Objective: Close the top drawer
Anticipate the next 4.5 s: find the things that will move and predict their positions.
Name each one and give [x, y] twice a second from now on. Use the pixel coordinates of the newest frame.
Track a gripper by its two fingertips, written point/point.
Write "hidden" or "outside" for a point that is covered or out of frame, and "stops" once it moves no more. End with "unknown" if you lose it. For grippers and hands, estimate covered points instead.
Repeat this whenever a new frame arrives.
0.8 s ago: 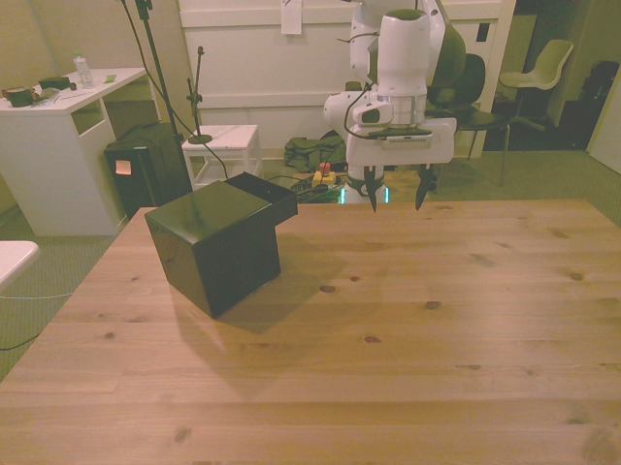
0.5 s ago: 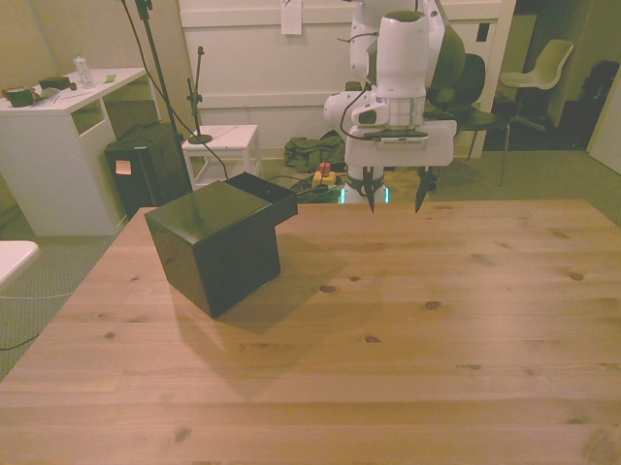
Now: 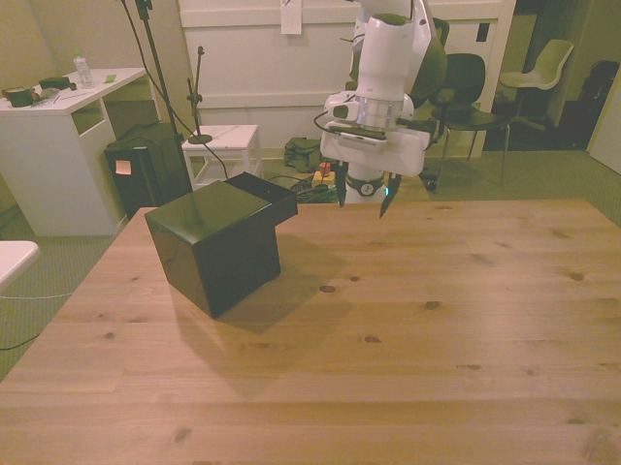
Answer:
black top drawer: [240, 208] [240, 208] [240, 208] [240, 208] [240, 208] [239, 209] [233, 211] [222, 217] [215, 220] [213, 221]
gripper: [345, 202]/[380, 212] [302, 192]/[331, 206] [274, 182]/[299, 197] [260, 181]/[286, 197] [262, 181]/[285, 195] [261, 186]/[272, 192] [255, 194]/[261, 197] [248, 195]/[248, 195] [240, 195]/[240, 195] [236, 194]/[236, 194]

